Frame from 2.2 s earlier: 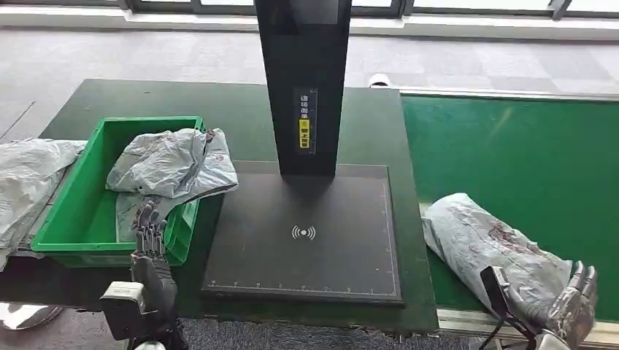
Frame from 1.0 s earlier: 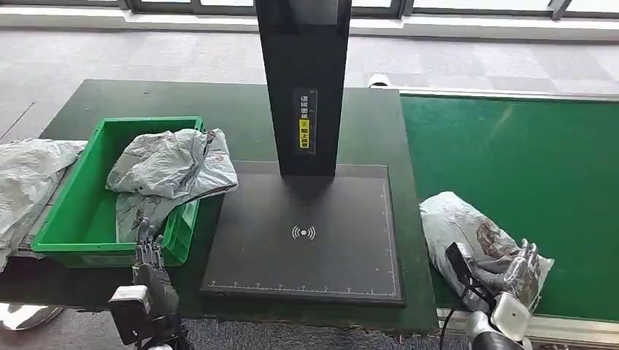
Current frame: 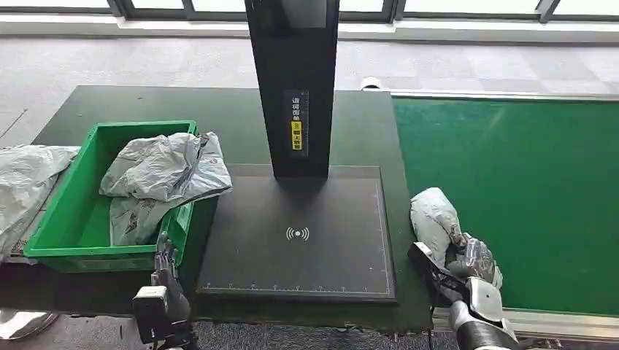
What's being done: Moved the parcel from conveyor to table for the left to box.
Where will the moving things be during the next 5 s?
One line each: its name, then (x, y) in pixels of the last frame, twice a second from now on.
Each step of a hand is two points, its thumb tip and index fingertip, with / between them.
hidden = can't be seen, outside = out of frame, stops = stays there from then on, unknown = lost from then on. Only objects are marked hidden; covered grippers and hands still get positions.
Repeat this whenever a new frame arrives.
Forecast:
grey plastic parcel with brown patch: (453, 242) (456, 235) (459, 212) (437, 203) (380, 215) (323, 228) (286, 237) (284, 241) (289, 242) (292, 242) (300, 244)
left robot hand: (158, 276)/(162, 235) (161, 289)/(167, 247) (173, 277)/(179, 231) (171, 271)/(178, 216) (149, 275)/(158, 200) (127, 278)/(139, 184) (118, 280)/(129, 177) (135, 276)/(144, 181) (187, 270)/(188, 189) (273, 264)/(257, 206) (313, 265)/(293, 215)
right robot hand: (449, 263)/(465, 235) (458, 240)/(477, 224) (480, 241)/(510, 227) (470, 240)/(503, 227) (410, 237)/(436, 221) (351, 233)/(368, 216) (310, 237)/(324, 205) (314, 254)/(333, 193) (336, 269)/(367, 192) (348, 277)/(396, 194) (355, 283)/(409, 194)

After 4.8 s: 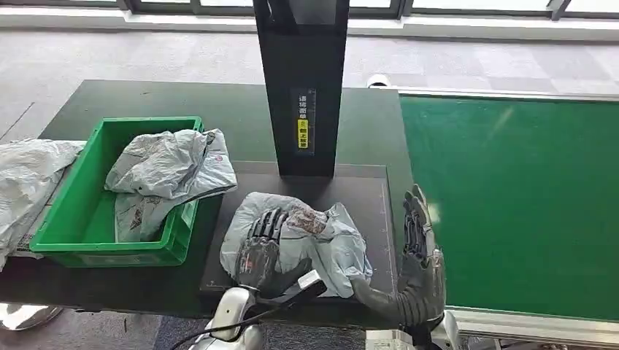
grey plastic parcel with brown patch: (294, 243) (309, 246) (299, 241) (296, 237) (245, 195) (199, 168) (177, 162) (159, 160) (143, 160) (133, 173) (123, 184)
left robot hand: (309, 262)/(286, 213) (319, 270)/(303, 220) (296, 251)/(291, 216) (283, 247)/(278, 212) (216, 209)/(190, 183) (162, 190)/(133, 158) (143, 184)/(114, 151) (128, 178)/(100, 148) (123, 184)/(98, 155) (125, 201)/(102, 173) (122, 216)/(112, 167)
right robot hand: (355, 281)/(408, 193) (354, 285)/(412, 194) (358, 283)/(418, 192) (375, 281)/(442, 191) (392, 281)/(467, 194) (397, 281)/(473, 196) (392, 280)/(465, 196) (386, 279)/(455, 195) (385, 278)/(451, 196) (392, 279)/(460, 201) (421, 290)/(477, 205)

